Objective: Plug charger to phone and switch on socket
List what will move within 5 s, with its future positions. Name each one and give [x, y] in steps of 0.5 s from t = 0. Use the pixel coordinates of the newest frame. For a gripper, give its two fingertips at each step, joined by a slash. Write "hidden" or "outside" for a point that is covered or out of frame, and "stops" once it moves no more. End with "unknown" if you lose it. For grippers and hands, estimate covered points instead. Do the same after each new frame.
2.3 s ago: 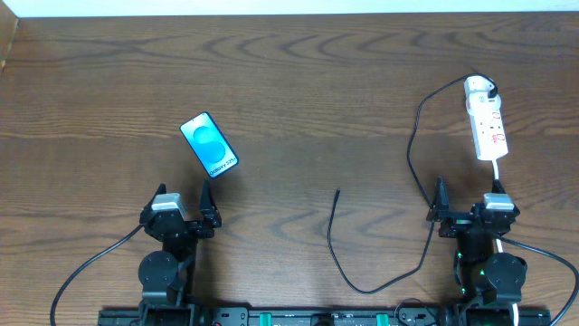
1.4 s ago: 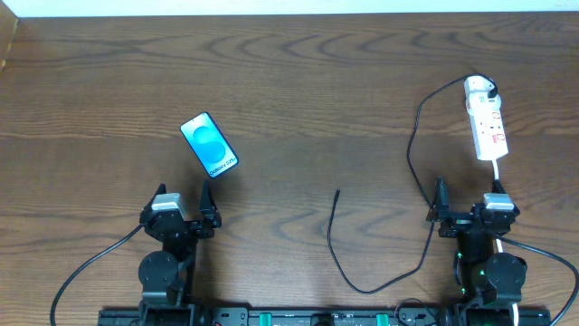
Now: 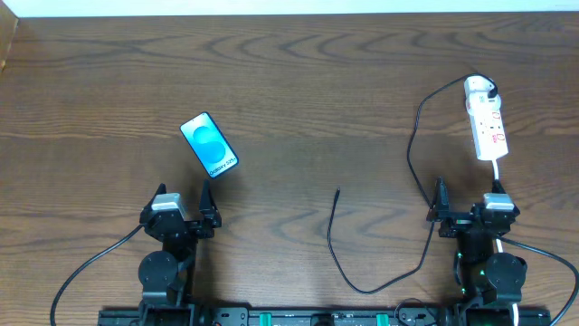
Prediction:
robot's left gripper: [166, 186]/[206, 182] [166, 186]/[206, 182] [166, 186]/[206, 182] [166, 186]/[205, 182] [166, 188]/[205, 184] [157, 160]/[199, 154] [166, 127]/[205, 115] [169, 132]/[212, 114] [165, 127]/[204, 105] [176, 131]/[212, 111] [187, 143]/[222, 124]

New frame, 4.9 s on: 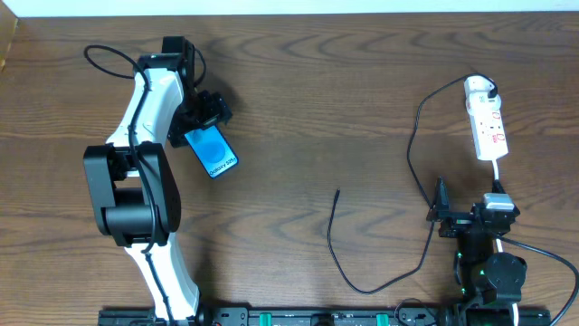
robot's left gripper: [188, 141]/[223, 123] [188, 153]/[223, 134] [189, 155]/[223, 135] [191, 159]/[224, 138] [192, 154]/[224, 133] [192, 155]/[225, 135] [193, 155]/[225, 135] [192, 155]/[225, 135] [194, 154]/[222, 137] stops

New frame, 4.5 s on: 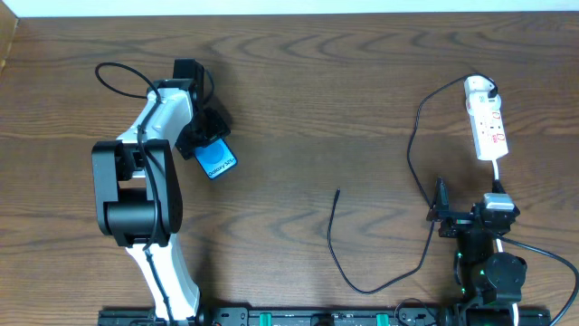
smartphone with blue screen: [208, 146] [208, 146] [208, 142] [218, 136] [247, 131] [274, 122] [279, 118] stops
robot's left gripper: [196, 153]/[220, 138] [196, 153]/[220, 138] [196, 153]/[220, 138] [197, 142]/[222, 125] [246, 141]/[260, 114] [273, 133]/[278, 100] [277, 130]/[279, 96] stops

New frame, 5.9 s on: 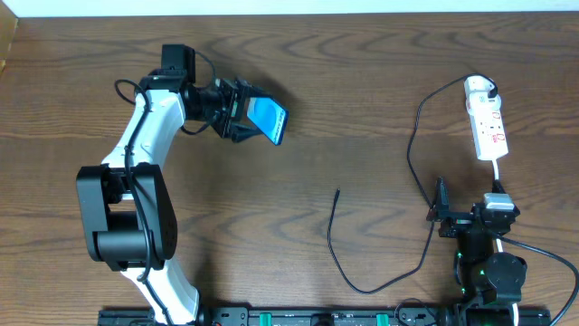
smartphone with blue screen: [268, 118] [265, 85] [265, 67] [264, 63] [264, 63] [276, 65] [290, 69] [305, 73] [319, 76] [327, 79] [329, 80]
robot's left gripper: [262, 127]/[270, 97] [260, 96]/[268, 69] [260, 75]/[265, 48] [260, 75]/[265, 47] [260, 73]/[265, 46] [258, 73]/[261, 43] [286, 80]/[291, 51] [303, 86]/[310, 56] [319, 93]/[326, 63] [322, 95]/[330, 65] [324, 96]/[332, 65]
robot's right gripper: [441, 180]/[491, 182] [441, 180]/[491, 182] [443, 178]/[495, 179] [477, 148]/[538, 155] [414, 56]/[462, 37] [383, 51]/[418, 42] [327, 77]/[358, 67] [317, 88]/[348, 77] [310, 93]/[342, 81] [315, 92]/[343, 82] [317, 91]/[341, 83]

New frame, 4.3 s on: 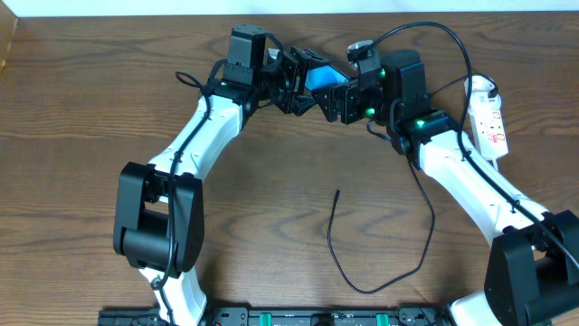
smartphone with blue screen: [325, 78] [329, 80] [330, 79] [335, 79] [338, 77] [374, 56] [358, 42] [330, 47] [324, 49] [322, 51] [320, 52]
robot's left gripper: [320, 94]/[328, 64] [324, 96]/[332, 65] [325, 96]/[332, 65] [331, 95]/[338, 64] [331, 94]/[338, 63] [318, 76]/[324, 38] [311, 54]/[313, 15] [311, 54]/[313, 14] [313, 47]/[314, 25] [313, 40]/[313, 30] [312, 34]/[312, 32]
robot's right gripper: [313, 92]/[343, 82] [316, 91]/[341, 83] [319, 91]/[340, 84] [327, 90]/[335, 87] [336, 86]/[336, 86] [381, 64]/[381, 64] [362, 46]/[362, 47] [324, 50]/[324, 51] [321, 52]/[321, 52] [317, 54]/[317, 54] [317, 55]/[317, 55]

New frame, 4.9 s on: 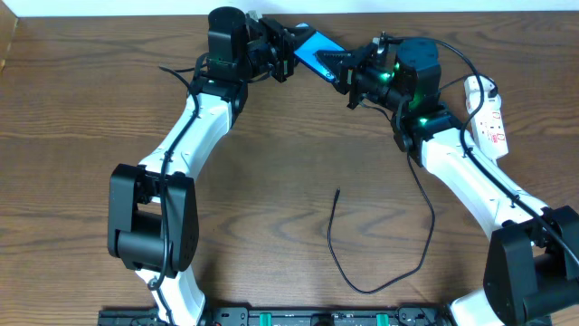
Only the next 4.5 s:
smartphone with blue screen: [320, 52] [320, 53] [290, 47] [231, 67] [217, 80] stops
robot's left gripper: [312, 35]/[312, 32] [312, 36]/[312, 35] [279, 29]/[279, 28] [232, 42]/[232, 40] [219, 54]/[219, 53] [220, 59]/[220, 58] stops
robot's right gripper: [317, 55]/[317, 55] [316, 40]/[317, 66] [340, 29]/[346, 55] [358, 50]/[365, 72] [322, 140]/[355, 156] [313, 168]/[348, 180] [312, 190]/[350, 207] [316, 190]/[352, 206] [321, 194]/[356, 208] [324, 198]/[350, 210]

